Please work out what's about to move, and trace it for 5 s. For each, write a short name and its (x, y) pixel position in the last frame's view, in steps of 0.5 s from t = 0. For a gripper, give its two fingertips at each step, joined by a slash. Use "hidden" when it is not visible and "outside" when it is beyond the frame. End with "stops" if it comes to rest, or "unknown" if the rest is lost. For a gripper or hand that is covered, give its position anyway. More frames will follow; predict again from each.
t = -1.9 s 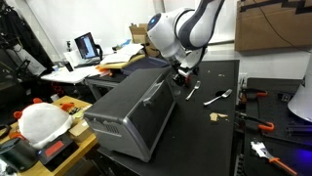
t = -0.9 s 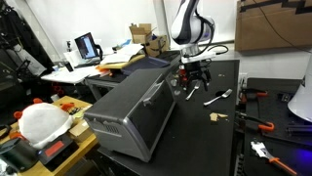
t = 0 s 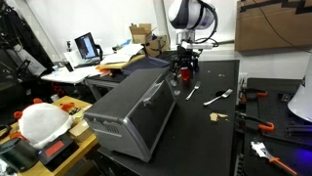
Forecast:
gripper: (191, 79)/(177, 80) (194, 79)/(179, 81) (198, 76)/(182, 76) (192, 80)/(175, 79) (191, 81)/(176, 82) (190, 70)/(176, 73) (176, 70)/(165, 73) (179, 69)/(170, 71) (180, 69)/(174, 71) (182, 72)/(175, 74) (182, 76)/(176, 79)

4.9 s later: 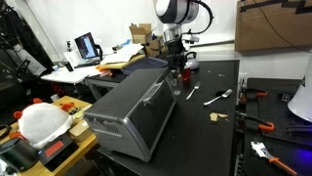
gripper: (182, 75)/(176, 77) (183, 79)/(176, 82) (183, 83)/(177, 85) (178, 85)/(177, 85) (178, 85)/(177, 85) (178, 86)/(177, 86) (177, 86)/(176, 86) (176, 87)/(175, 86) (173, 94)/(169, 85) (175, 98)/(168, 85) (175, 89)/(168, 82)

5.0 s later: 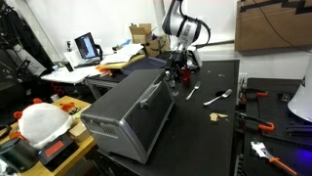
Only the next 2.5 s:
gripper: (175, 89)/(168, 82) (178, 70)/(172, 67) (181, 56)/(175, 58) (173, 46)/(167, 52) (167, 38)/(159, 45) (162, 28)/(150, 34)

